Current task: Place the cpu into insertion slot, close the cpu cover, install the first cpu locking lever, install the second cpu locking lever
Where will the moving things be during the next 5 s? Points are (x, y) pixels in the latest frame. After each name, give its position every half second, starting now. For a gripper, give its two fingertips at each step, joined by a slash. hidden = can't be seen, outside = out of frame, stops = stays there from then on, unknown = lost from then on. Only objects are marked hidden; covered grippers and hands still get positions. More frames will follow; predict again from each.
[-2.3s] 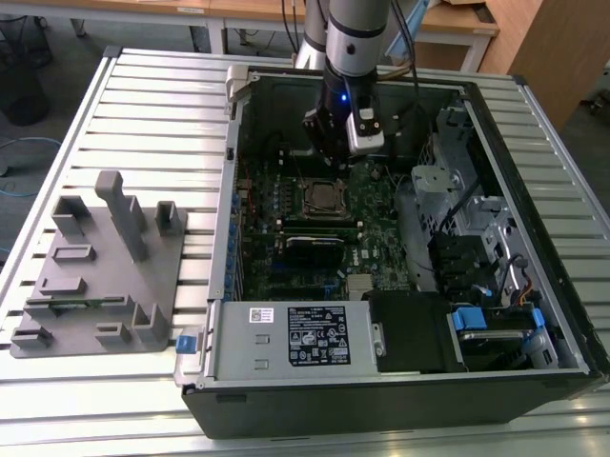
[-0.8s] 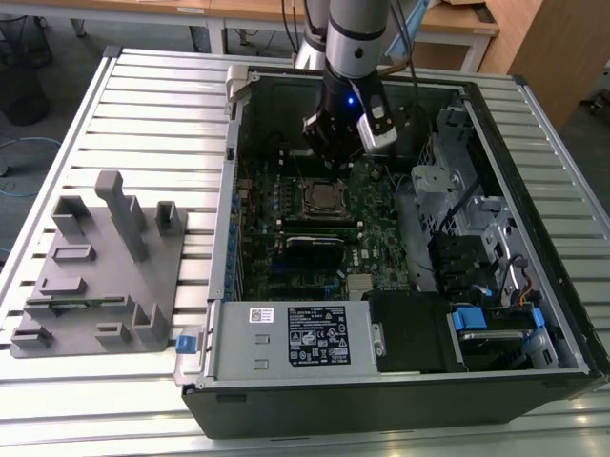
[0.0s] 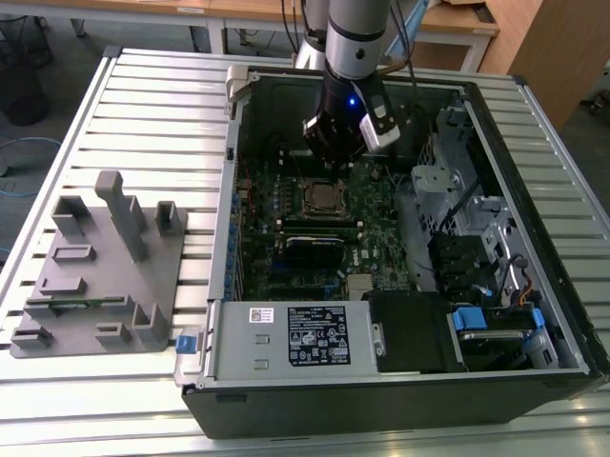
black robot gripper: (332, 184)/(336, 182) (330, 187)/(335, 185) (329, 189)/(334, 187) (325, 191)/(330, 189) (323, 193)/(327, 191) (322, 194)/(327, 192) (321, 194)/(325, 192) (319, 195)/(323, 193) (316, 196)/(321, 194) (313, 197)/(318, 195) (310, 198)/(315, 196)

